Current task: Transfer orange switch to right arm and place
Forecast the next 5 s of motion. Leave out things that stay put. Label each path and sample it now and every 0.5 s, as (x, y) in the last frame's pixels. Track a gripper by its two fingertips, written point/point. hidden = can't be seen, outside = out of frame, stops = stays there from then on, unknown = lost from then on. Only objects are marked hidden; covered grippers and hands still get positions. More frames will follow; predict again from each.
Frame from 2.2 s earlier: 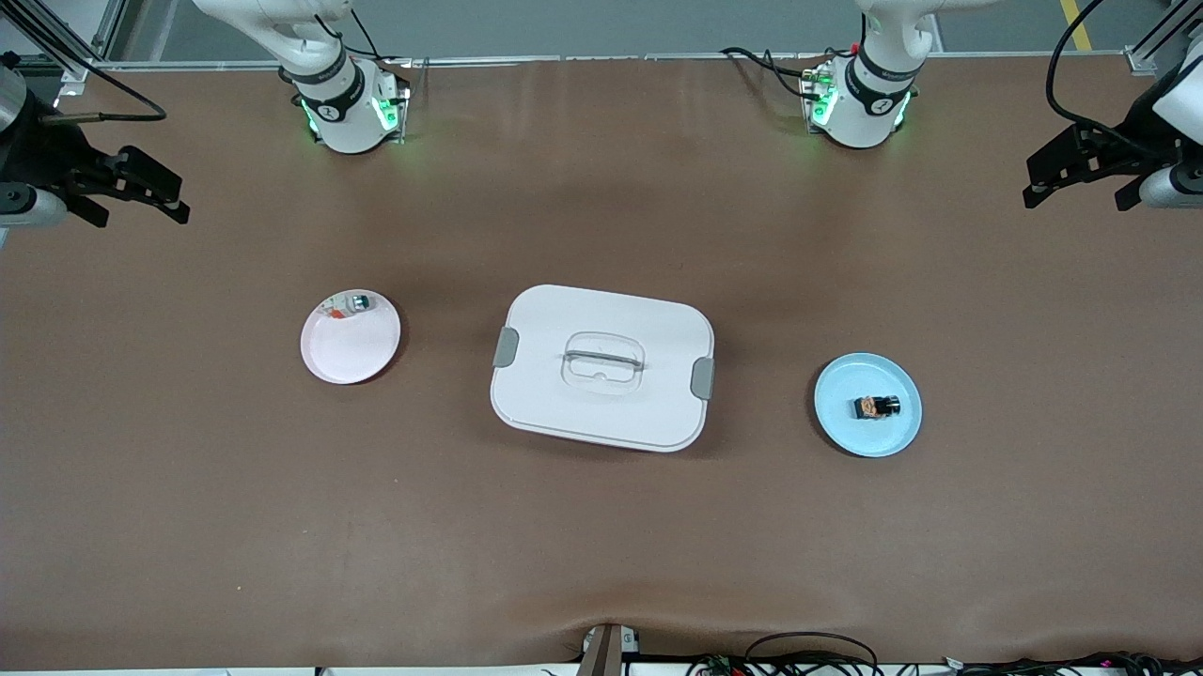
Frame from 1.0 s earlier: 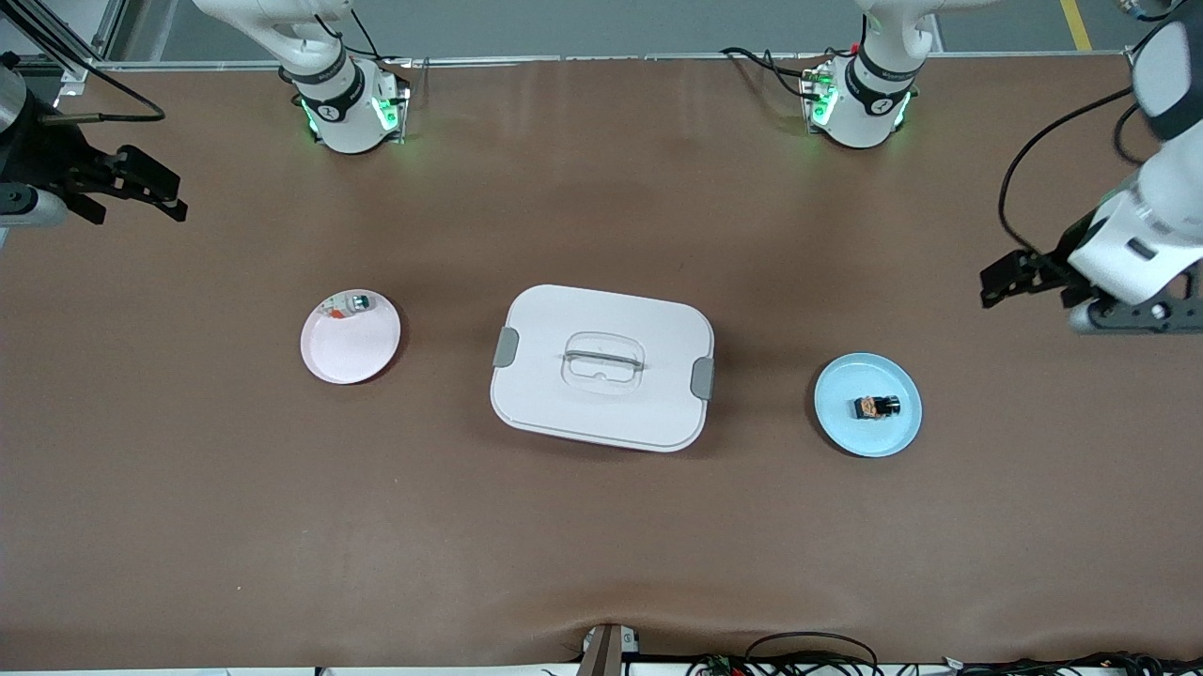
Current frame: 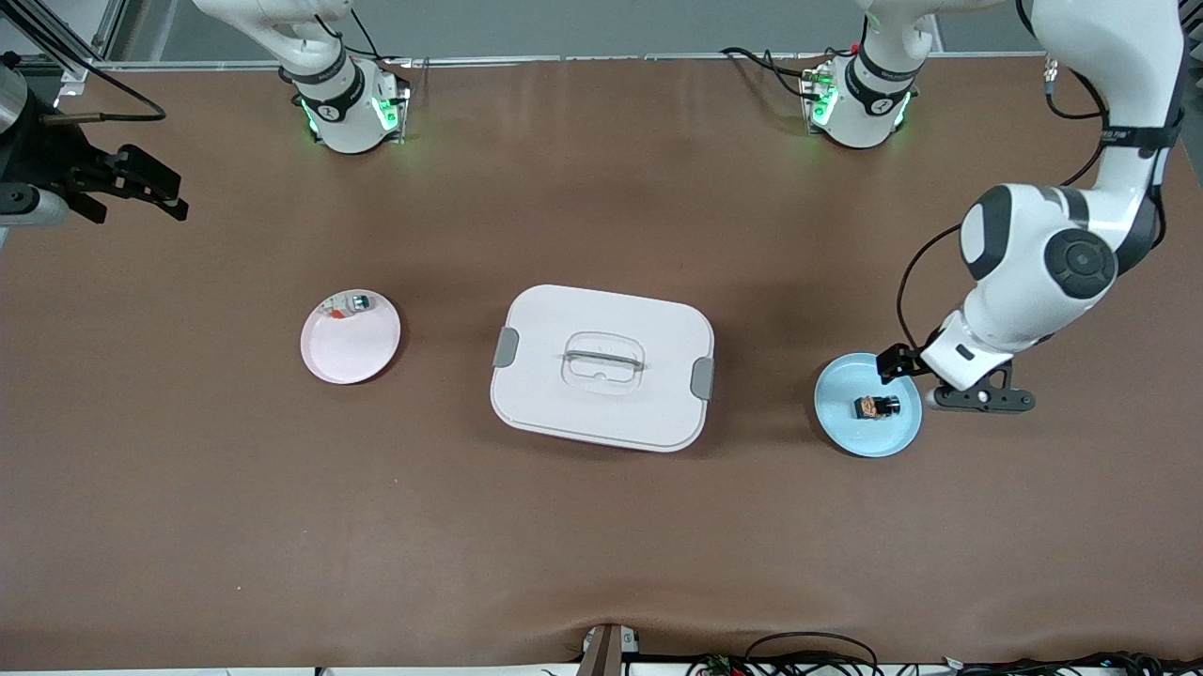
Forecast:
orange and black switch: (878, 406) (878, 406) (878, 406) (878, 406) (878, 406) (881, 406) (885, 407) (889, 407) (859, 395) (767, 372) (665, 348)
robot's left gripper: (885, 380)/(942, 383) (869, 390)/(923, 394) (857, 404)/(907, 406) (858, 403)/(907, 405) (854, 402)/(902, 403) (851, 406)/(898, 406) (861, 411)/(897, 410) (871, 412)/(908, 408) (850, 398)/(887, 386) (767, 382)/(801, 362) (653, 355)/(681, 325)

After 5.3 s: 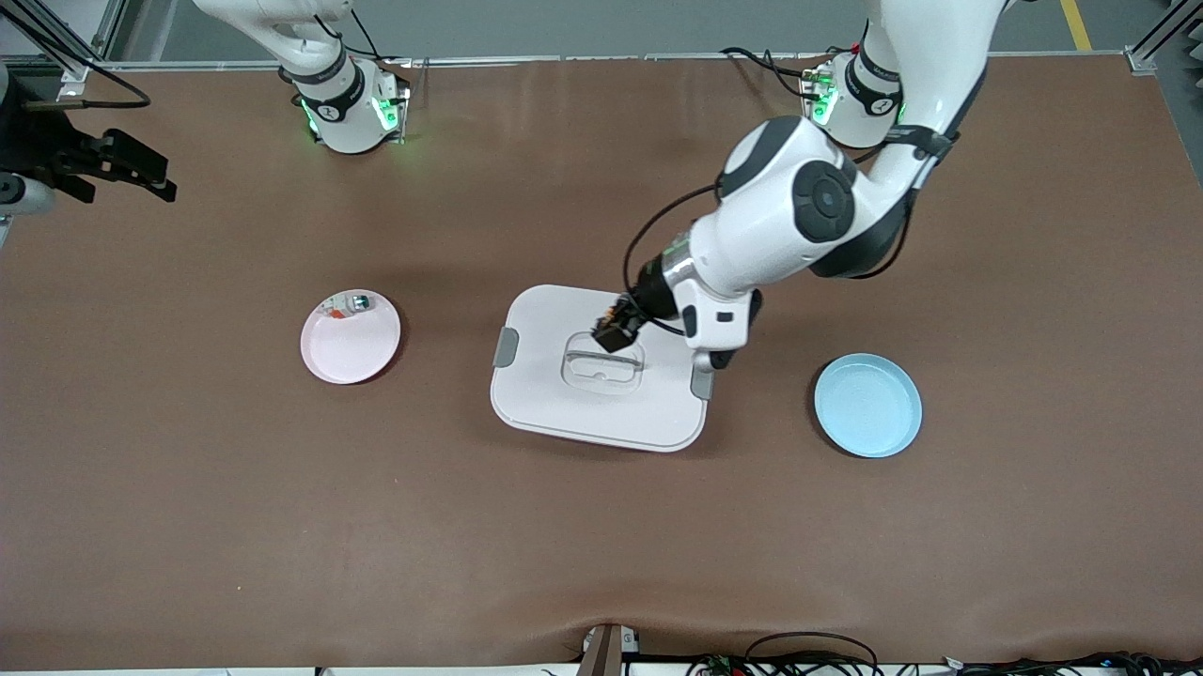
orange and black switch: (607, 334) (523, 296) (487, 272) (483, 274) (487, 282) (491, 285) (491, 285) (491, 285) (491, 285) (491, 285) (482, 298)
robot's left gripper: (594, 337)/(619, 303) (506, 307)/(528, 271) (473, 287)/(490, 248) (471, 293)/(486, 253) (475, 302)/(489, 262) (479, 310)/(493, 269) (479, 310)/(493, 269) (480, 310)/(493, 269) (480, 311)/(494, 270) (480, 313)/(493, 272) (477, 321)/(494, 266)
robot's right gripper: (95, 195)/(171, 194) (93, 186)/(157, 185) (229, 198)/(270, 192) (356, 206)/(399, 200) (405, 238)/(448, 233) (440, 280)/(480, 277) (462, 282)/(502, 276) (475, 292)/(515, 283) (492, 305)/(516, 298) (498, 306)/(515, 301) (493, 312)/(510, 305)

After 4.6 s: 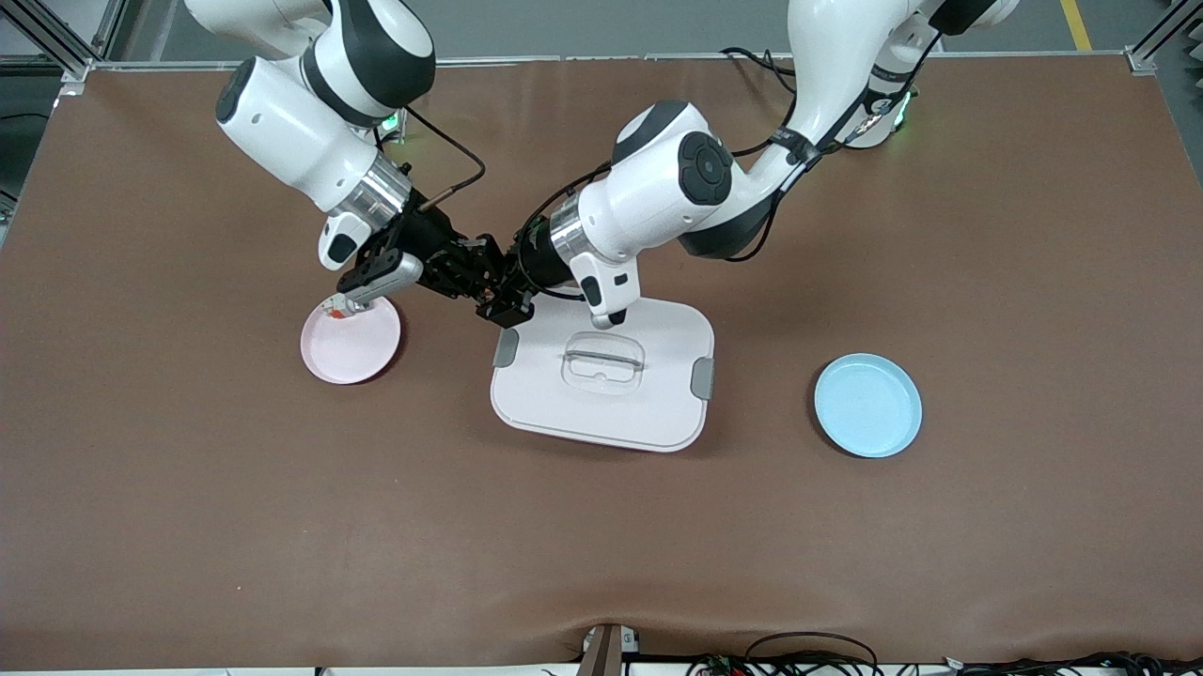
orange and black switch: (491, 285) (479, 304) (413, 309) (376, 320) (348, 332) (340, 342) (345, 349) (351, 347) stops
robot's left gripper: (480, 314)/(494, 270) (483, 329)/(498, 274) (580, 374)/(600, 319) (726, 388)/(768, 346) (842, 365)/(903, 332) (935, 331)/(1008, 308) (988, 287)/(1071, 275) (1000, 240)/(1084, 231) (1016, 236)/(1100, 228) stops
robot's right gripper: (498, 306)/(515, 301) (482, 316)/(500, 307) (407, 319)/(422, 303) (381, 327)/(390, 309) (362, 335)/(367, 317) (347, 347)/(352, 330) (355, 354)/(360, 338) (358, 352)/(363, 336) (360, 354)/(365, 336) (354, 364)/(366, 321) (342, 361)/(354, 315)

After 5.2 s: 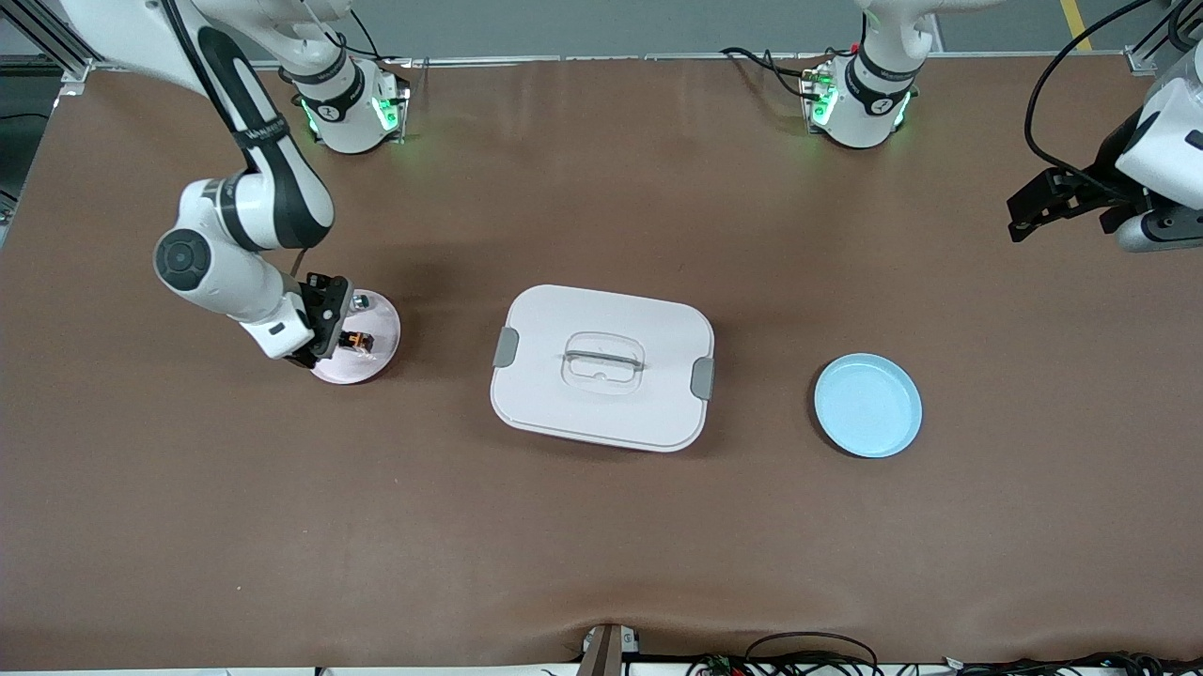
robot's right gripper: (326, 355)/(341, 308) (257, 352)/(300, 309) (124, 351)/(194, 323) (78, 316)/(152, 311) (11, 262)/(88, 267) outside/(53, 235) outside/(65, 219) (14, 206)/(93, 215) (50, 205)/(123, 218) stops

